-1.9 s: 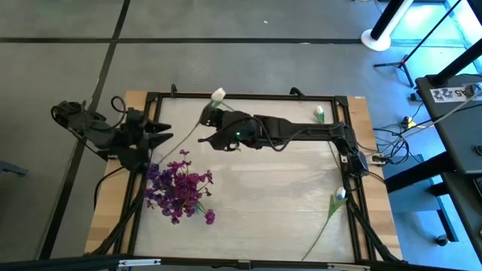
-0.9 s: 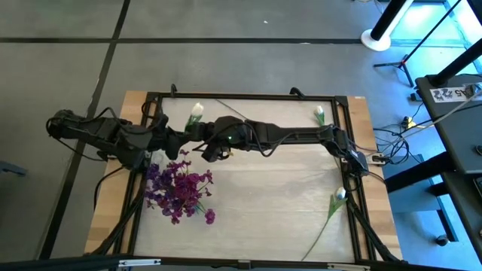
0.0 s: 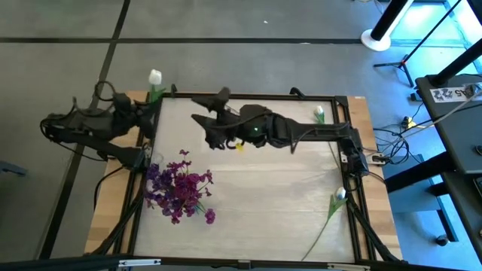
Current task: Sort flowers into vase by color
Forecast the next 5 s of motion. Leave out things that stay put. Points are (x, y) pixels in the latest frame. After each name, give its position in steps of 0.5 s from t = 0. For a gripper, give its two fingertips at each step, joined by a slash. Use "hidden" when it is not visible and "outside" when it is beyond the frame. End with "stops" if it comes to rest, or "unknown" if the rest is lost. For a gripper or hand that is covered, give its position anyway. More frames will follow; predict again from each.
white tulip: (153, 107) (151, 122) (153, 133) (157, 139) (161, 143) (157, 142) (146, 147) (147, 157) stops
robot's left gripper: (161, 101)/(161, 101) (161, 115)/(161, 115) (162, 125)/(162, 126) (169, 138)/(169, 138) (169, 131)/(169, 132) (164, 126)/(164, 131) (151, 143)/(149, 147) (151, 148)/(150, 153) (146, 151)/(144, 160) (141, 145)/(140, 154) (142, 147)/(143, 155)
robot's right gripper: (191, 117)/(191, 101) (200, 131)/(210, 113) (213, 142)/(227, 126) (214, 144)/(229, 128) (227, 134)/(244, 121) (234, 132)/(252, 119) (234, 128)/(253, 115) (222, 128)/(238, 115) (227, 143)/(240, 130) (244, 127)/(255, 121) (258, 131)/(263, 128)

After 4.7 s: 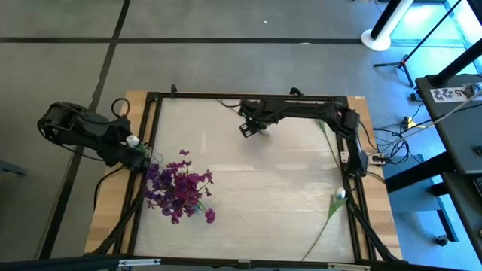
white tulip: (145, 155) (146, 155) (145, 157) (145, 159) (142, 164) (136, 168) stops
white tulip: (247, 120) (248, 119) (245, 117) (237, 114) (222, 117) (216, 131) (221, 157) (224, 172) (223, 171) (221, 169) (218, 161)
robot's left gripper: (142, 145)/(142, 154) (142, 148)/(143, 157) (142, 151)/(141, 160) (138, 158)/(136, 168) (123, 171)/(119, 178) (120, 120)/(115, 122) (157, 102)/(160, 112) (149, 93)/(153, 103) (146, 99)/(149, 108) (148, 112)/(151, 118) (159, 117)/(162, 124)
robot's right gripper: (252, 129)/(260, 124) (260, 132)/(263, 130) (255, 126)/(255, 126) (240, 115)/(240, 115) (239, 125)/(239, 125) (236, 129)/(236, 129) (225, 108)/(225, 108) (220, 143)/(220, 143) (231, 173)/(232, 162) (233, 176)/(233, 169) (229, 151)/(229, 151)

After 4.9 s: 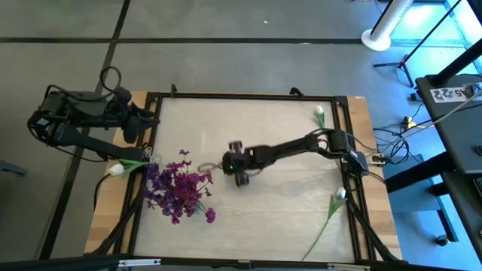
white tulip: (220, 167) (210, 136) (200, 124) (196, 136) (188, 129) (170, 111) (133, 120) (142, 132) (145, 140) (148, 149) (151, 157)
robot's left gripper: (156, 116)/(160, 122) (167, 118)/(171, 126) (185, 122)/(190, 130) (203, 126)/(207, 135) (204, 130)/(204, 130) (178, 112)/(178, 112) (141, 117)/(141, 117) (150, 129)/(150, 129) (160, 133)/(160, 133) (160, 138)/(160, 140) (146, 149)/(144, 155)
robot's right gripper: (230, 164)/(230, 163) (221, 108)/(220, 107) (209, 114)/(208, 114) (205, 122)/(204, 122) (204, 126)/(202, 125) (196, 120)/(195, 105) (201, 131)/(213, 110) (219, 139)/(240, 123) (224, 142)/(246, 126) stops

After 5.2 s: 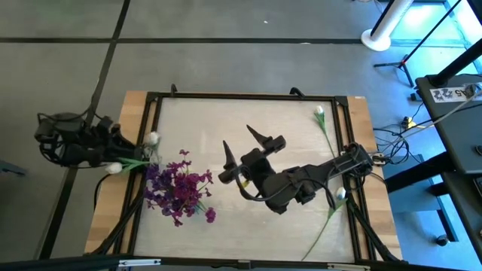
white tulip: (326, 134) (326, 134) (326, 134) (326, 134) (326, 134) (305, 123) (260, 106) (199, 105) (183, 120) (183, 127) (168, 131)
robot's left gripper: (136, 148)/(133, 154) (120, 141)/(116, 146) (119, 130)/(117, 134) (123, 125)/(123, 128) (143, 122)/(145, 125) (151, 114)/(152, 116) (141, 100)/(142, 107) (149, 101)/(150, 110) (179, 109)/(178, 119) (188, 118)/(186, 126) (168, 126)/(168, 127)
robot's right gripper: (225, 139)/(247, 125) (216, 122)/(234, 114) (277, 111)/(293, 105) (306, 123)/(321, 119) (317, 119)/(325, 119) (320, 120)/(320, 120) (260, 81)/(260, 81) (193, 88)/(193, 88) (179, 109)/(179, 109) (179, 114)/(179, 113) (179, 115)/(184, 100)

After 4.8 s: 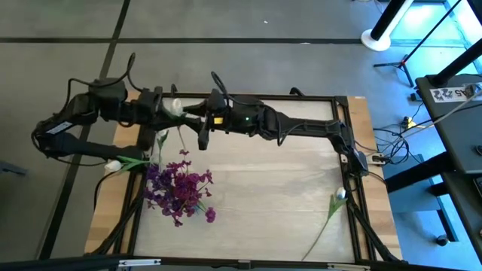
white tulip: (133, 164) (133, 164) (153, 148) (184, 123) (184, 123) (184, 123) (184, 123) (184, 123) (184, 122) (185, 121) (189, 117)
white tulip: (161, 147) (161, 147) (170, 136) (182, 120) (182, 120) (182, 120) (182, 120) (182, 120) (182, 119) (182, 117) (186, 114)
white tulip: (179, 129) (151, 133) (133, 136) (138, 135) (155, 134) (176, 140) (191, 145) stops
clear glass vase: (159, 165) (159, 165) (164, 158) (171, 147) (171, 147) (171, 147) (171, 147) (171, 147) (172, 144) (173, 142) (178, 137)
robot's left gripper: (183, 123)/(183, 124) (135, 127)/(135, 128) (137, 134)/(137, 134) (135, 133)/(135, 134) (166, 126)/(166, 126) (184, 126)/(186, 128) (175, 131)/(180, 134) (171, 133)/(177, 137) (171, 137)/(178, 141) (178, 134)/(184, 137) (185, 130)/(192, 133)
robot's right gripper: (178, 116)/(181, 108) (183, 117)/(192, 100) (188, 116)/(200, 103) (191, 125)/(205, 111) (200, 124)/(214, 113) (205, 144)/(218, 134) (205, 151)/(217, 140) (203, 149)/(217, 137) (205, 153)/(219, 140) (207, 166)/(217, 150) (209, 174)/(217, 158)

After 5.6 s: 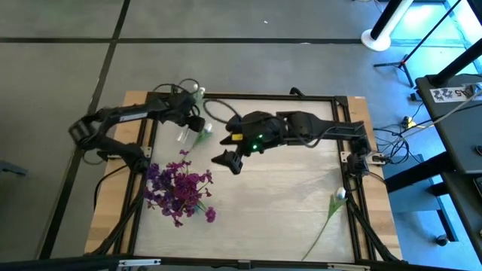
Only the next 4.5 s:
white tulip: (194, 112) (185, 85) (162, 84) (176, 85) (186, 86) (204, 89) (214, 90) (214, 96) (212, 103) (219, 107)
white tulip: (191, 109) (186, 84) (165, 85) (180, 83) (201, 88) (211, 92) (218, 93) (218, 98) (216, 104) (223, 109)
clear glass vase: (185, 131) (181, 113) (175, 114) (181, 115) (194, 117) (206, 122) (216, 124) (220, 127) (222, 130) (230, 133)
robot's left gripper: (189, 122)/(196, 124) (185, 101)/(191, 103) (178, 105)/(185, 109) (184, 105)/(190, 109) (199, 103)/(204, 108) (208, 109)/(212, 114) (220, 112)/(224, 118) (223, 114)/(226, 120) (225, 122)/(227, 129) (216, 128)/(218, 136)
robot's right gripper: (211, 160)/(220, 144) (214, 139)/(227, 122) (219, 121)/(236, 105) (212, 122)/(229, 106) (213, 132)/(225, 115) (208, 147)/(218, 132) (214, 134)/(226, 121) (214, 131)/(221, 122) (217, 136)/(225, 126) (226, 136)/(234, 127)

